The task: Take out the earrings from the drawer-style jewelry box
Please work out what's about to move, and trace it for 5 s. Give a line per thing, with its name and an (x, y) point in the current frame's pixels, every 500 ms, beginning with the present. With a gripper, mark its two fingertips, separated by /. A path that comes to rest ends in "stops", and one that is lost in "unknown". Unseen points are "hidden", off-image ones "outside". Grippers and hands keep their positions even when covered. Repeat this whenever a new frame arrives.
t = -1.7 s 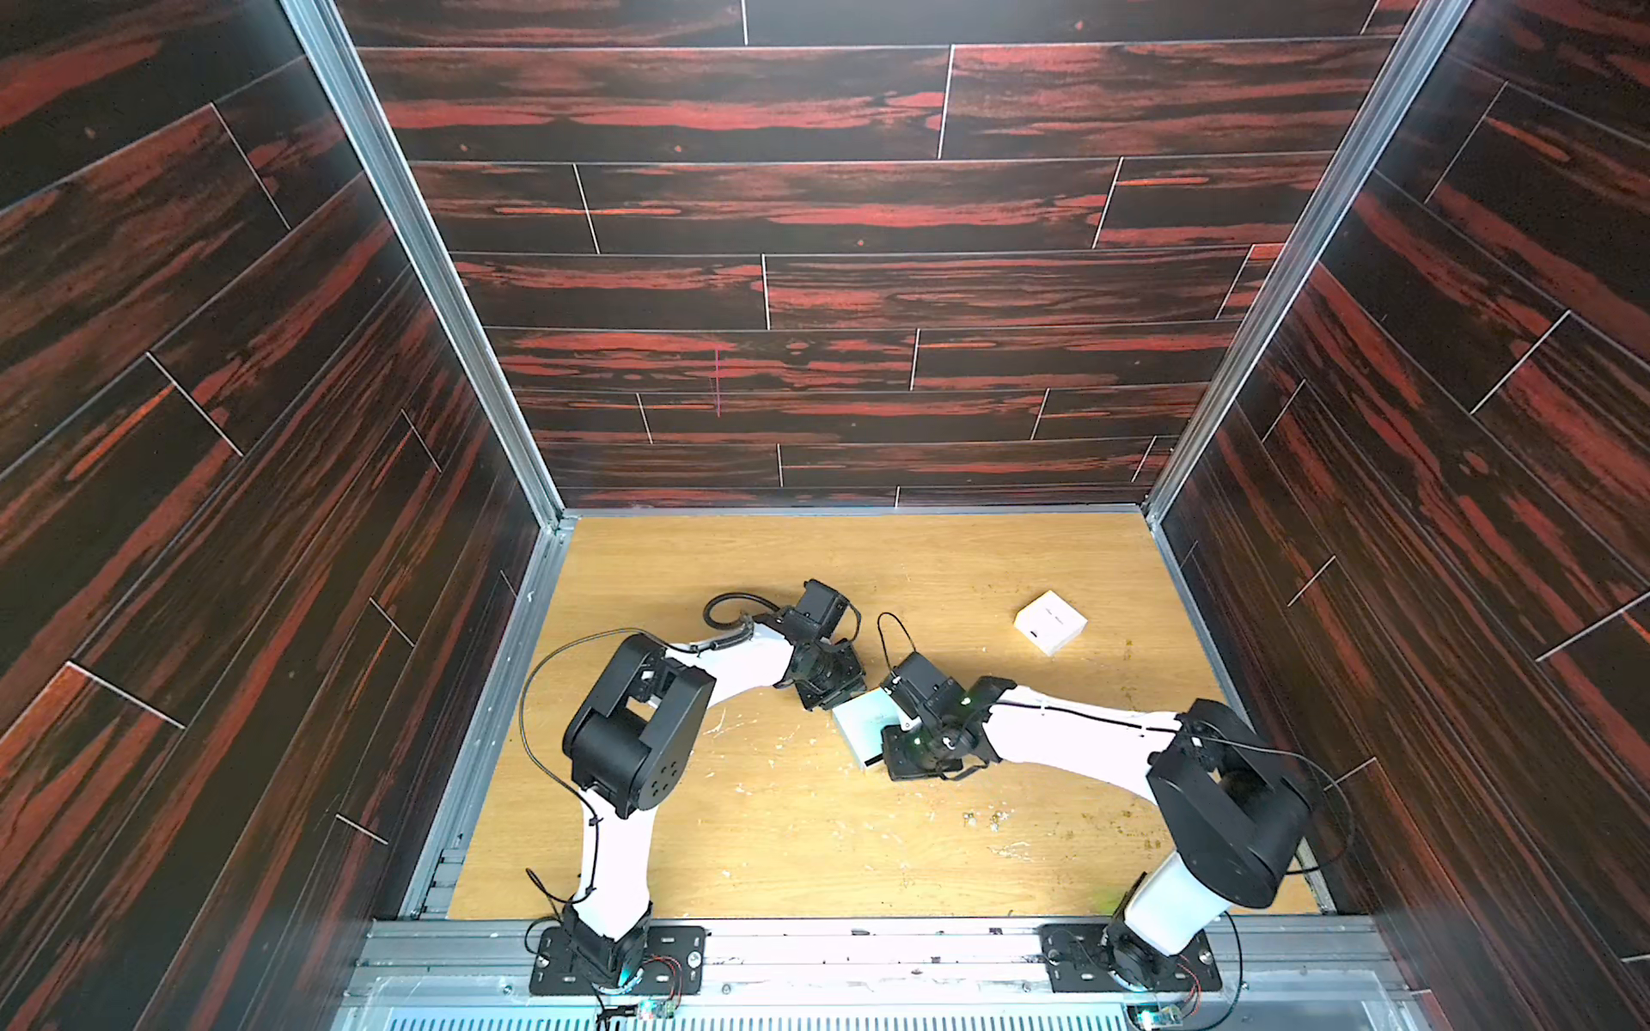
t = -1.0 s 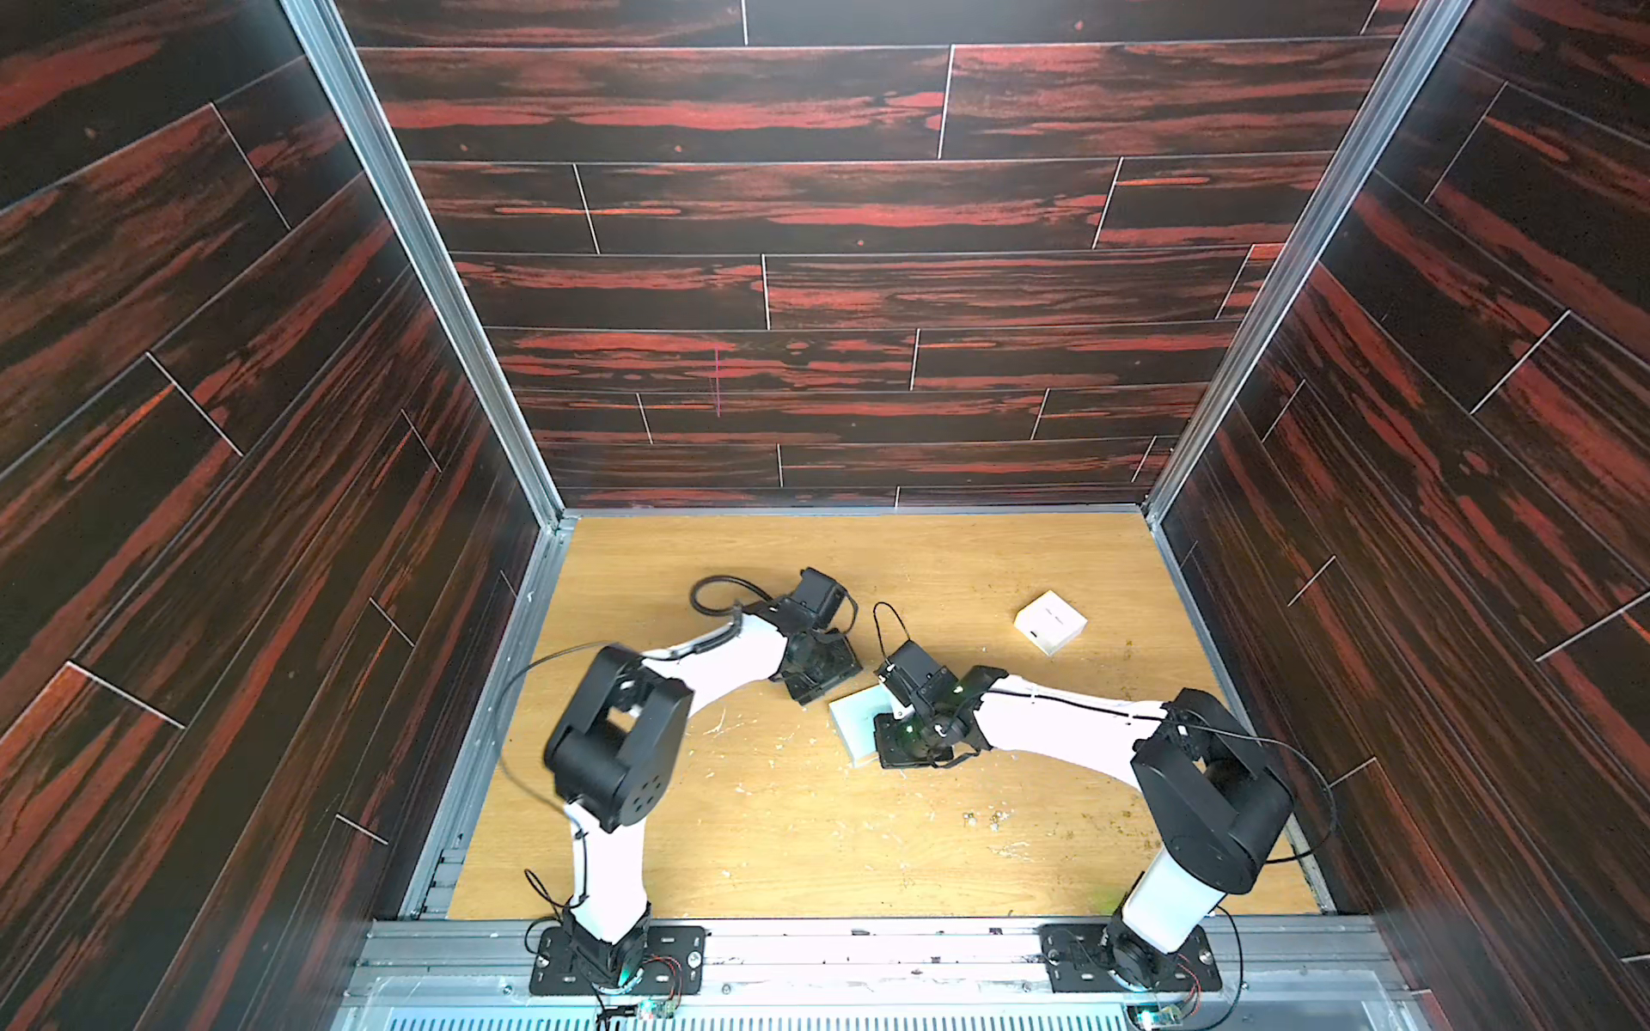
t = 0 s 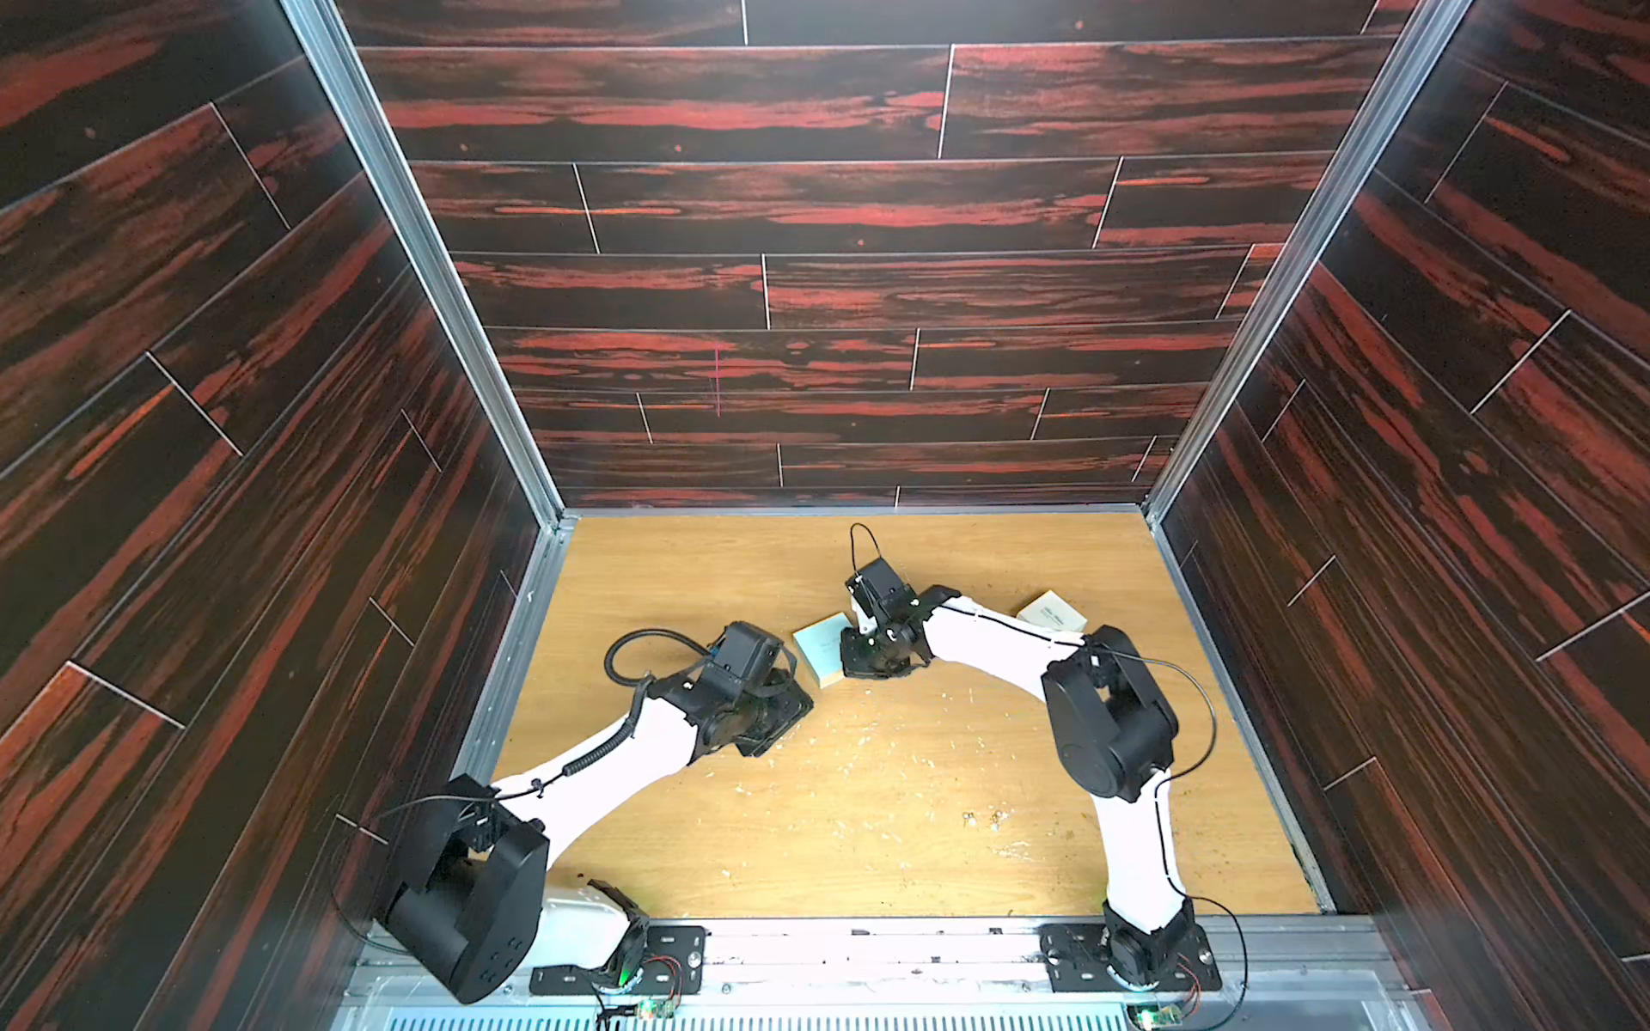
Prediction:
white drawer-style jewelry box: (1049, 621) (1049, 621) (1049, 621) (1049, 621) (1048, 622) (1044, 624) (1027, 634) (978, 655) (921, 703) (883, 739) (865, 758)
robot's left gripper: (783, 727)/(811, 702) (793, 719)/(821, 692) (827, 691)/(854, 664) (833, 685)/(861, 658) (822, 690)/(850, 663) (825, 686)/(854, 657) (823, 687)/(850, 655) (826, 694)/(854, 662) (818, 708)/(849, 679) (827, 735)/(857, 711) (814, 769)/(845, 747)
robot's right gripper: (847, 658)/(853, 659) (878, 632)/(889, 633) (1063, 589)/(1075, 601) (1086, 571)/(1096, 583) (1075, 583)/(1085, 594) (1059, 591)/(1069, 602) (1043, 603)/(1052, 614) (984, 618)/(995, 627) (919, 668)/(929, 674) (870, 699)/(882, 703) (845, 719)/(857, 722)

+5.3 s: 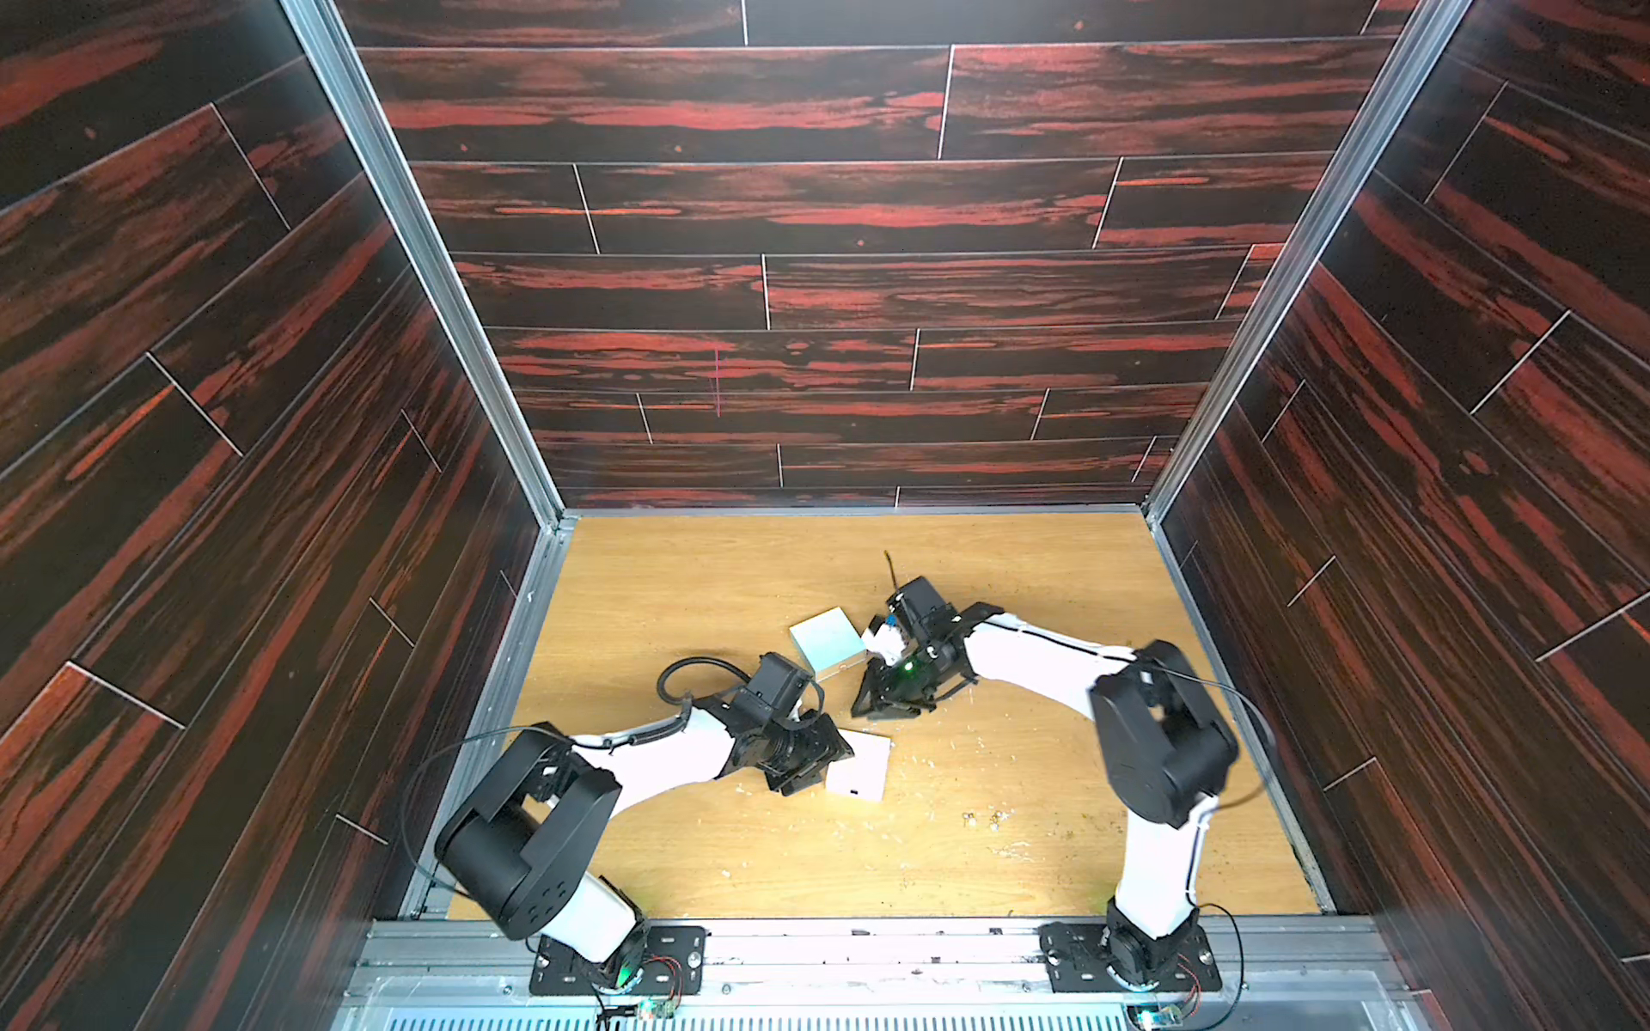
robot's right gripper: (852, 706)/(866, 707) (911, 782)/(924, 780) (880, 805)/(890, 804) (855, 798)/(868, 800) (858, 792)/(873, 793) (863, 788)/(876, 789) (867, 776)/(867, 776) (867, 792)/(867, 792) (871, 810)/(871, 810) stops

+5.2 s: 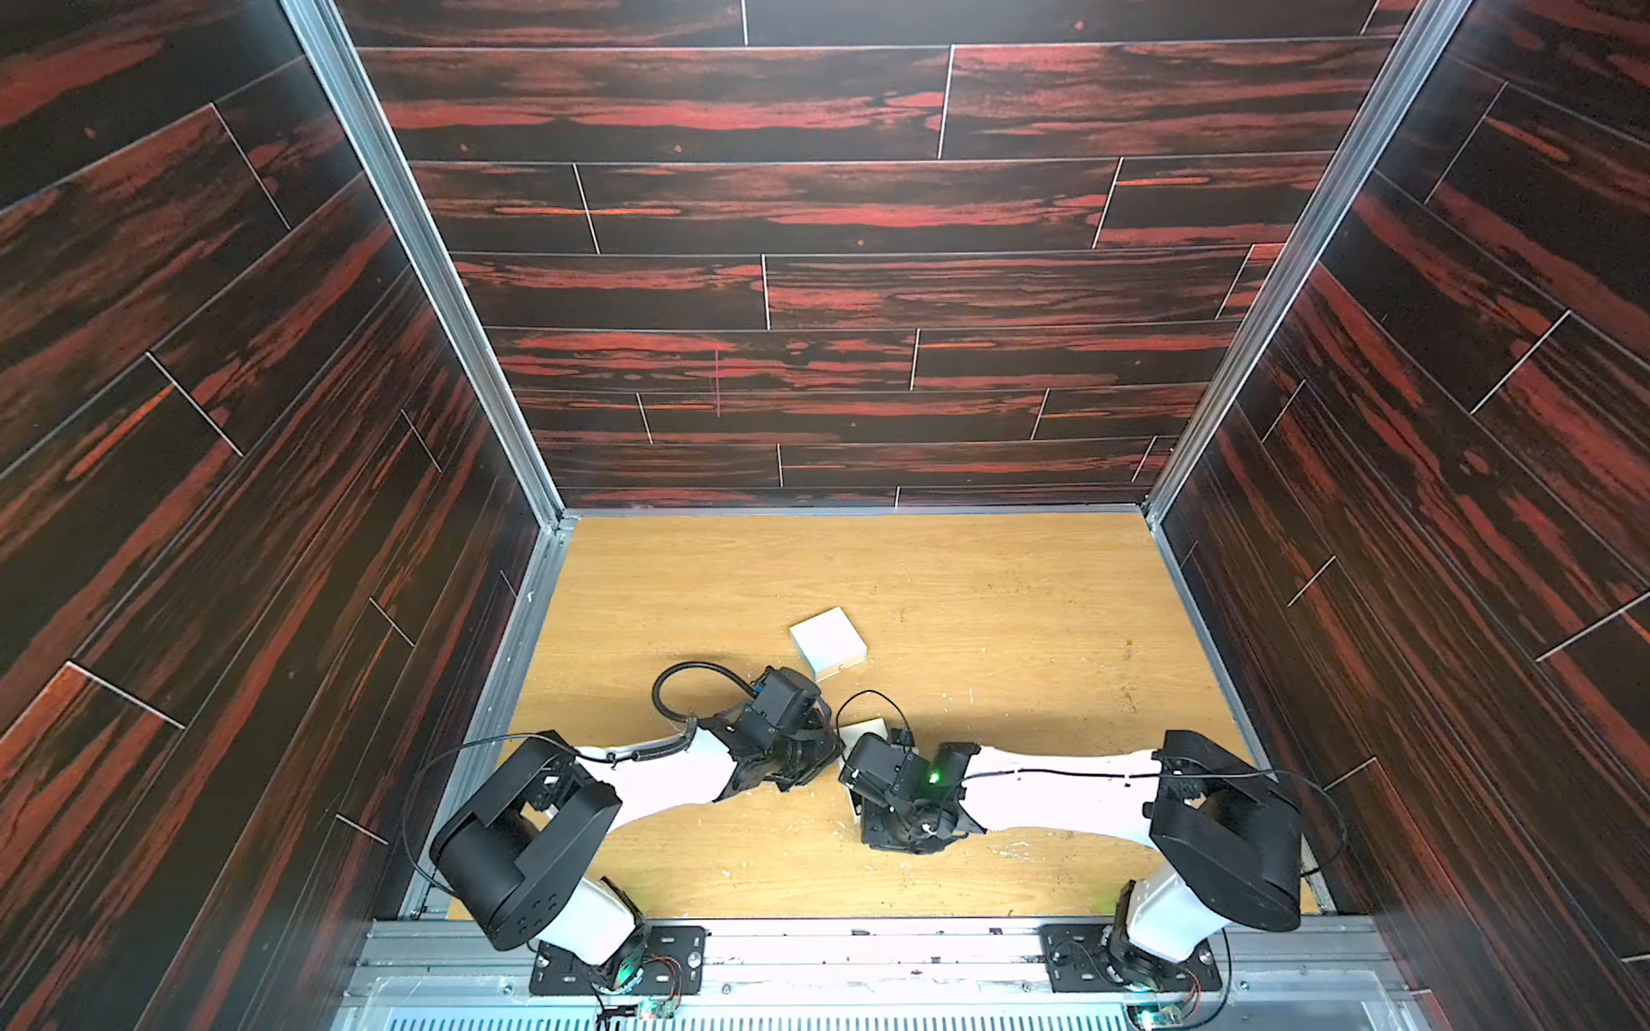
robot's right gripper: (867, 825)/(883, 826) (879, 792)/(900, 794) (879, 778)/(890, 779) (878, 778)/(890, 779) (882, 781)/(896, 786) (876, 780)/(888, 785) (877, 780)/(886, 785) (882, 783)/(885, 785) (882, 774)/(885, 775) (897, 756)/(900, 757) (997, 787)/(1000, 789)

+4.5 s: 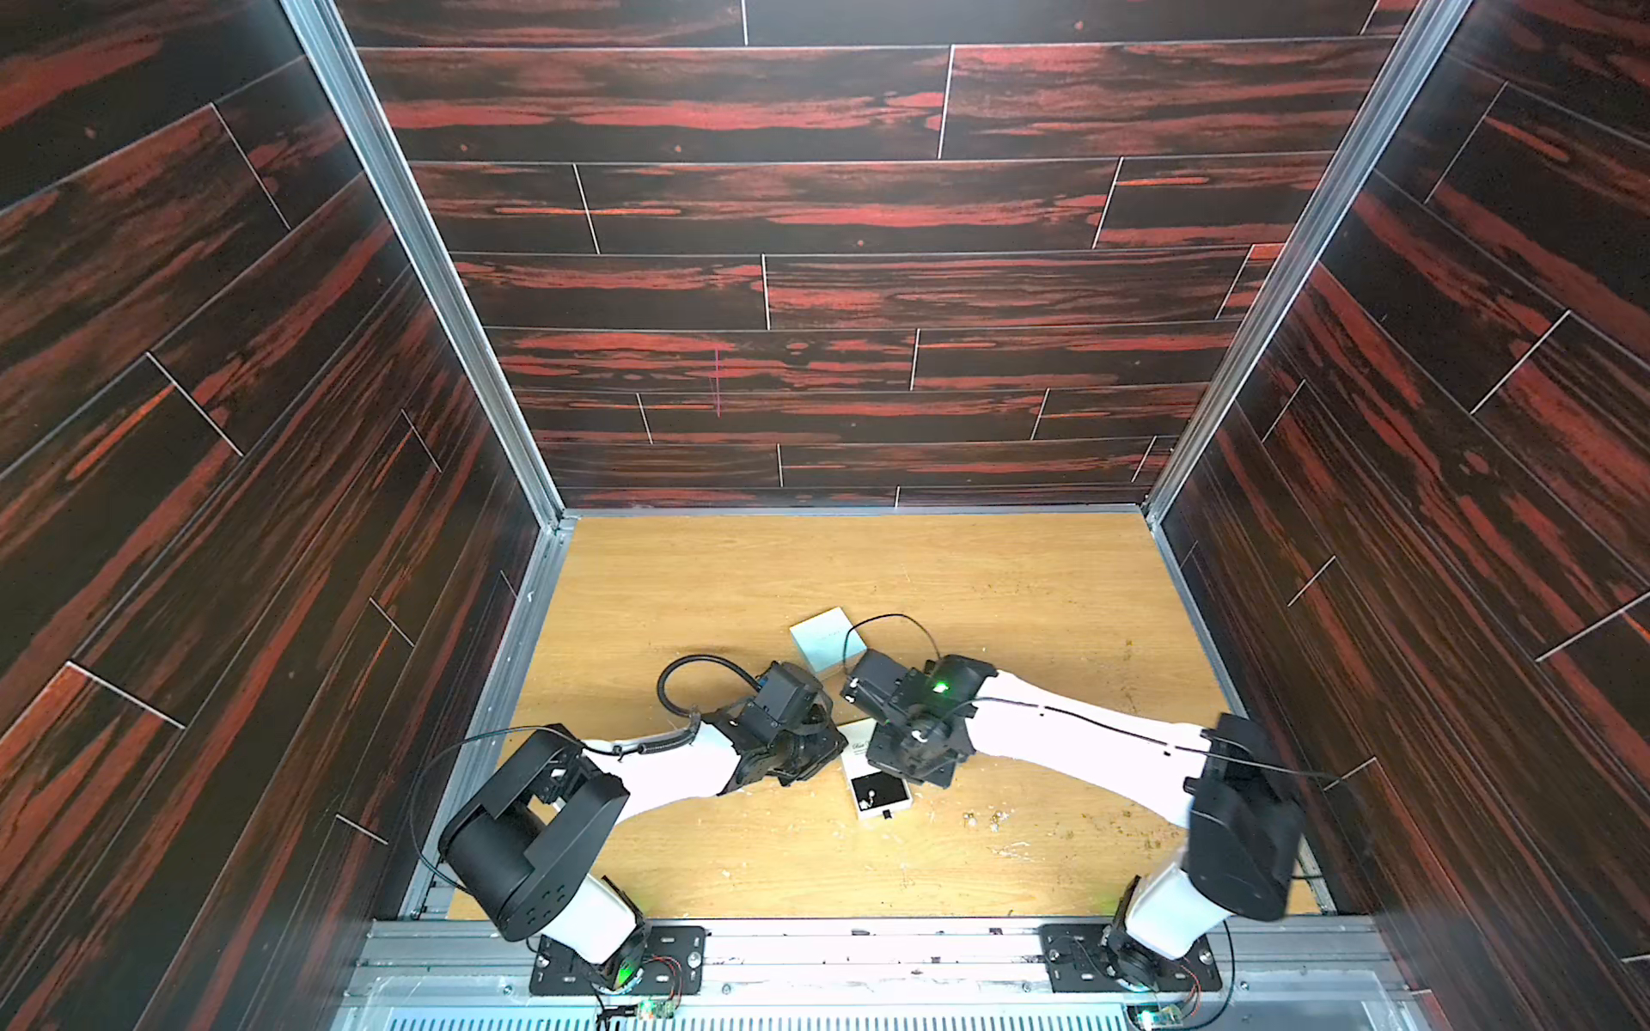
robot's right gripper: (897, 756)/(900, 757) (997, 787)/(1000, 789) (995, 763)/(997, 764) (982, 757)/(989, 760) (976, 753)/(989, 759) (890, 743)/(902, 745) (861, 778)/(873, 781) (864, 784)/(875, 787) (863, 786)/(872, 788) (864, 783)/(869, 785) (859, 770)/(863, 771)

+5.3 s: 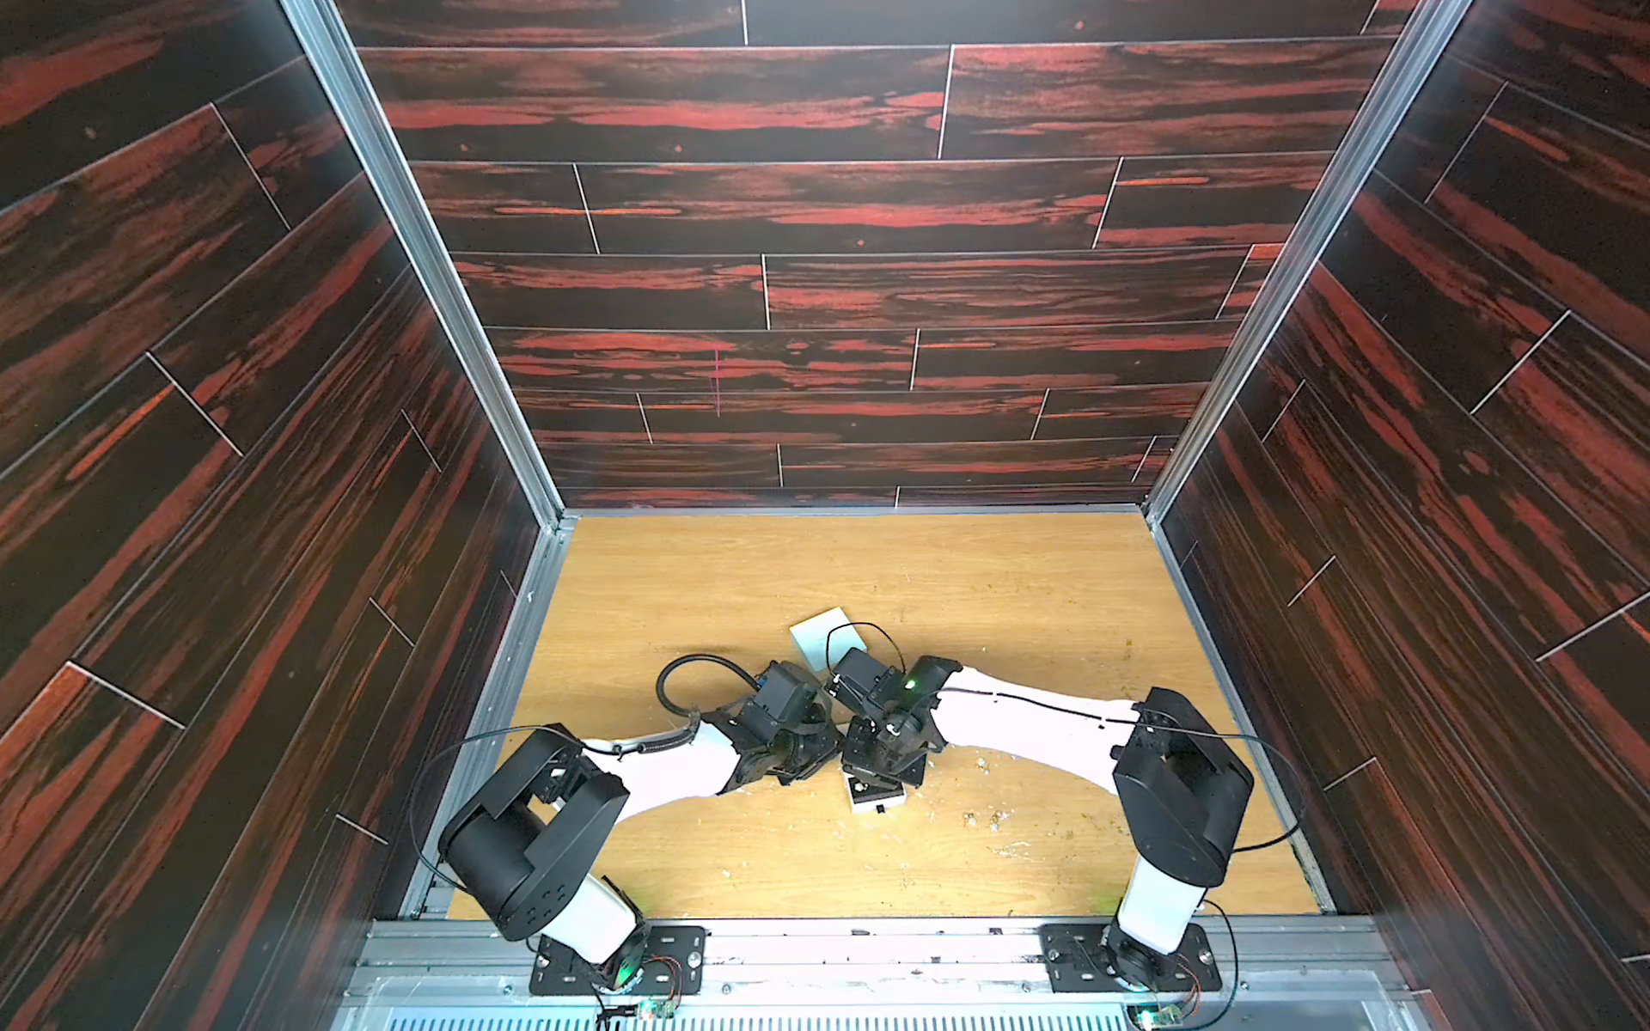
robot's right gripper: (861, 768)/(865, 769) (860, 767)/(865, 769) (869, 749)/(873, 750) (959, 755)/(963, 757) (1010, 765)/(1014, 768) (1006, 756)/(1013, 759) (998, 737)/(1010, 742) (901, 770)/(920, 775) (884, 783)/(903, 788) stops

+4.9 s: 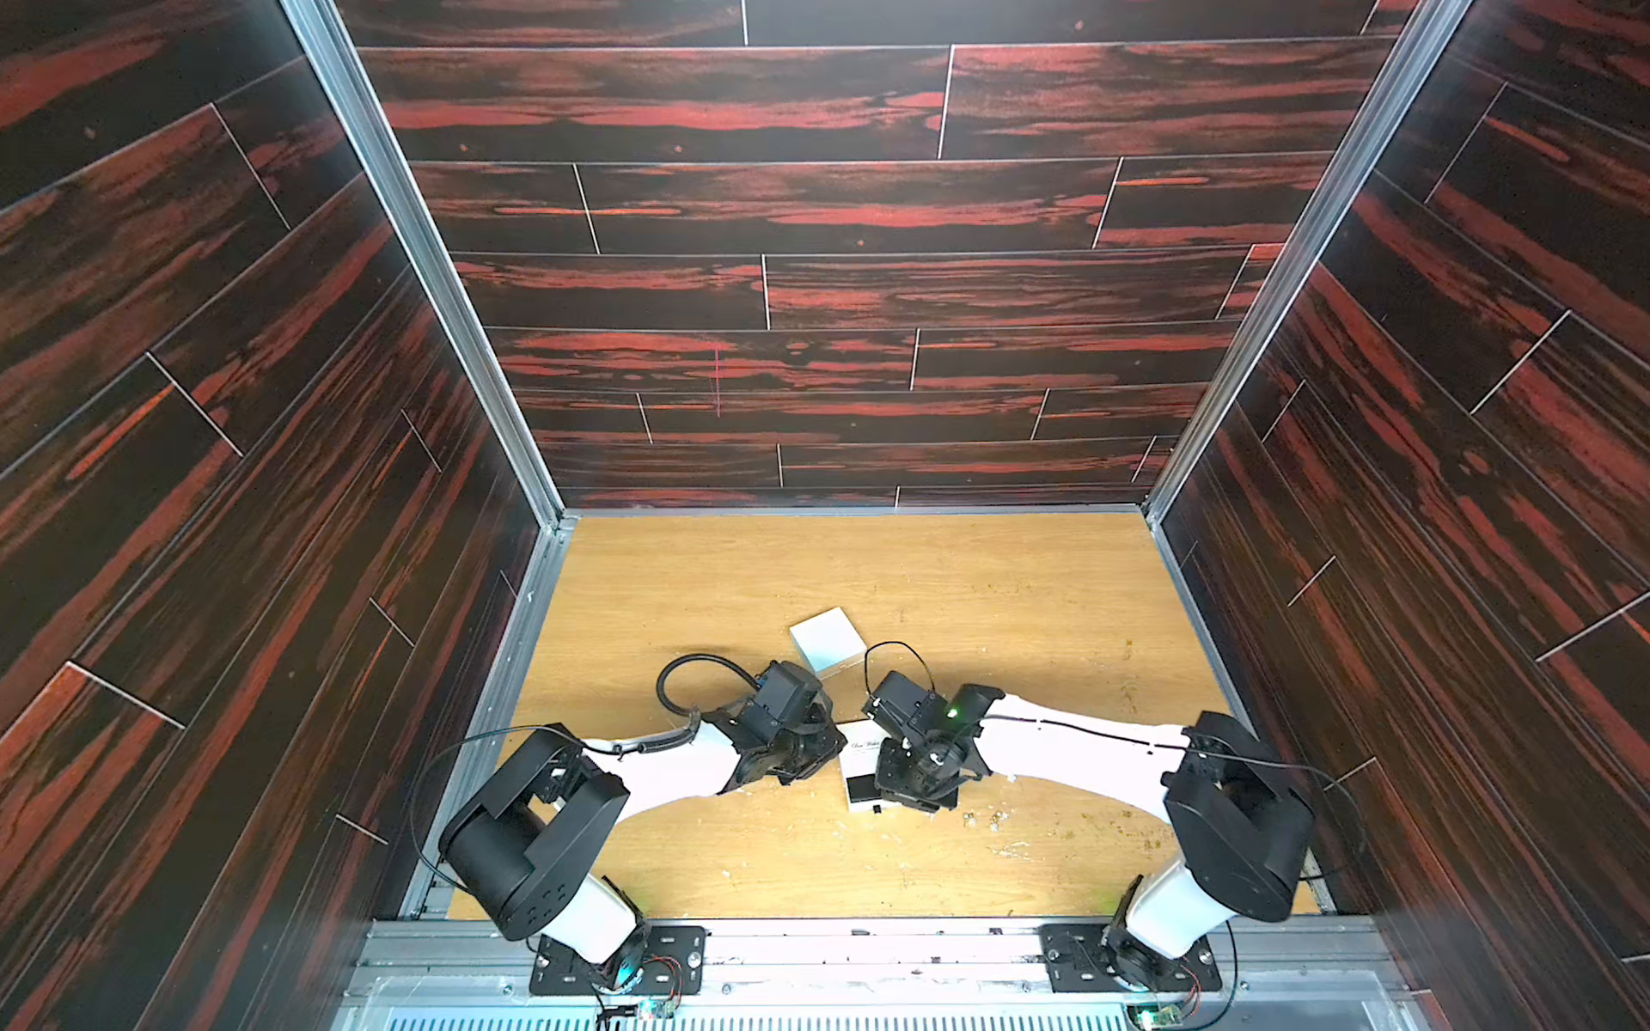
robot's left gripper: (833, 752)/(846, 742) (833, 752)/(846, 742) (833, 752)/(846, 742) (833, 752)/(846, 742) (833, 752)/(846, 742) (820, 759)/(847, 740) (784, 716)/(833, 680) (659, 686)/(726, 649) (564, 693)/(635, 658) stops
robot's right gripper: (881, 787)/(898, 792) (887, 815)/(897, 817) (871, 806)/(879, 808) (865, 786)/(872, 787) (862, 775)/(869, 776) (864, 762)/(875, 763) (923, 703)/(980, 713) (1053, 640)/(1132, 666) (1108, 656)/(1183, 686) (1085, 665)/(1152, 687) (1080, 641)/(1147, 656)

